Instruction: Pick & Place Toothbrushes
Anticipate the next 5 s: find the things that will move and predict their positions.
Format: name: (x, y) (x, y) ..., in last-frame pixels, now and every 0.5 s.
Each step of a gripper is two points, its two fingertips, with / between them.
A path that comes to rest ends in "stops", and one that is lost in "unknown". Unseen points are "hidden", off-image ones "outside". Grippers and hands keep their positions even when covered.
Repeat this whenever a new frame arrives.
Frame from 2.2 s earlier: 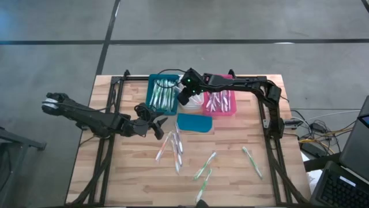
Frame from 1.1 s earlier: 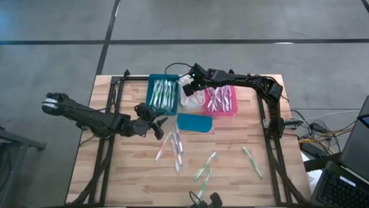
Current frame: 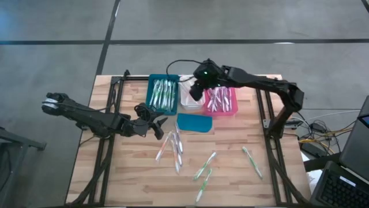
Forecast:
green wrapped toothbrush: (253, 162) (253, 162) (253, 162) (253, 162) (253, 162) (253, 162) (253, 162) (252, 162) (251, 161) (244, 155) (235, 149)
robot's right gripper: (191, 87)/(194, 83) (205, 104)/(206, 101) (211, 129)/(211, 128) (229, 149)/(229, 149) (249, 160)/(250, 160) (250, 164)/(254, 160) (253, 162)/(257, 158) (250, 166)/(254, 162) (251, 166)/(252, 165) (247, 163)/(247, 163) (234, 152)/(234, 152)

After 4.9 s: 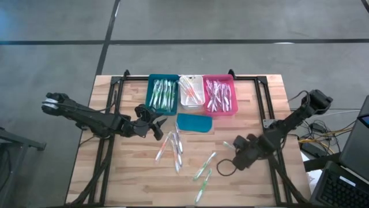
green wrapped toothbrush: (239, 151) (219, 141) (202, 135) (195, 135) (197, 135) (196, 135) (196, 135) (193, 131) (180, 109) (169, 82) (162, 73)
robot's left gripper: (163, 114)/(167, 119) (164, 115)/(167, 120) (175, 120)/(177, 126) (185, 131)/(185, 138) (189, 132)/(189, 139) (197, 132)/(197, 139) (197, 134)/(197, 135) (197, 134)/(197, 135) (182, 110)/(182, 111) (167, 84)/(168, 85) (161, 79)/(162, 80)
robot's right gripper: (237, 154)/(237, 154) (216, 141)/(216, 141) (198, 133)/(199, 133) (193, 133)/(193, 133) (193, 134)/(193, 133) (193, 134)/(193, 133) (193, 134)/(193, 134) (194, 136)/(194, 130) (200, 134)/(201, 123) (202, 119)/(207, 109) (203, 118)/(207, 109)

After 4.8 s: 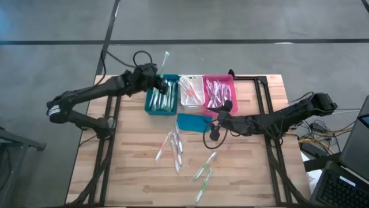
green wrapped toothbrush: (163, 70) (162, 78) (161, 86) (160, 89) (160, 93) stops
robot's left gripper: (162, 77)/(163, 78) (162, 85)/(163, 85) (159, 95)/(160, 95) (159, 99)/(160, 99) (157, 99)/(162, 100) (159, 94)/(164, 96) (160, 90)/(165, 93) (159, 102)/(163, 106) (161, 121)/(164, 126) (161, 131)/(164, 136) (162, 141)/(165, 146)
robot's right gripper: (202, 118)/(207, 109) (203, 118)/(207, 110) (203, 120)/(208, 110) (203, 120)/(208, 110) (204, 120)/(208, 110) (204, 119)/(208, 111) (204, 120)/(209, 110) (204, 120)/(209, 110) (202, 129)/(205, 119) stops

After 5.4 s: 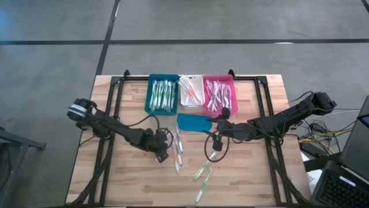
orange wrapped toothbrush: (164, 146) (162, 138) (160, 130) (166, 127) (182, 132) (185, 127) (195, 134) (195, 137) (195, 135) (194, 137) (196, 138)
robot's left gripper: (161, 145)/(164, 150) (160, 145)/(163, 148) (156, 139)/(156, 139) (164, 125)/(164, 125) (183, 131)/(183, 132) (185, 126)/(185, 127) (195, 132)/(195, 133) (194, 135)/(194, 136) (194, 134)/(194, 135) (192, 136)/(192, 137) (196, 137)/(196, 138)
robot's right gripper: (202, 130)/(205, 120) (202, 130)/(205, 120) (202, 129)/(205, 121) (202, 131)/(205, 123) (202, 130)/(204, 124) (199, 129)/(200, 124) (194, 131)/(195, 126) (194, 139)/(195, 131) (196, 146)/(195, 138) (196, 144)/(196, 135) (192, 141)/(192, 134)

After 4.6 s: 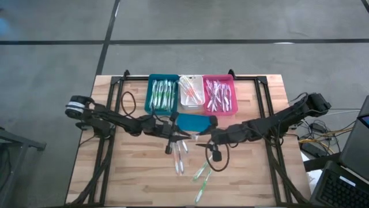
orange wrapped toothbrush: (193, 138) (196, 138) (199, 138) (198, 137) (196, 117) (192, 93) (188, 88) (187, 87) (188, 90) stops
robot's left gripper: (192, 136)/(192, 137) (197, 137)/(197, 138) (196, 136)/(196, 137) (196, 135)/(195, 139) (184, 114)/(186, 123) (170, 110)/(172, 119) stops
robot's right gripper: (196, 144)/(195, 136) (192, 140)/(192, 133) (192, 138)/(192, 135) (192, 137)/(192, 136) (193, 122)/(194, 122) (191, 94)/(191, 94) (185, 88)/(185, 88) (188, 88)/(189, 88) (193, 92)/(193, 92) (191, 91)/(193, 90) (190, 89)/(194, 85)

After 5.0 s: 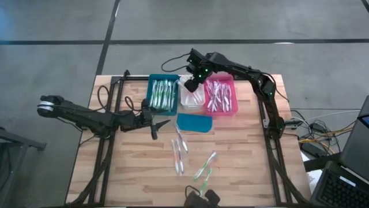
purple wrapped toothbrush: (182, 139) (182, 139) (182, 139) (182, 139) (182, 139) (182, 139) (181, 139) (179, 139) (178, 139) (180, 134) (195, 121)
robot's right gripper: (190, 89)/(194, 85) (188, 92)/(190, 89) (187, 113)/(188, 109) (185, 134)/(187, 129) (183, 140)/(186, 134) (181, 143)/(184, 138) (181, 145)/(184, 140) (183, 143)/(184, 142) (183, 143)/(184, 142) (184, 141)/(184, 140) (197, 125)/(198, 125)

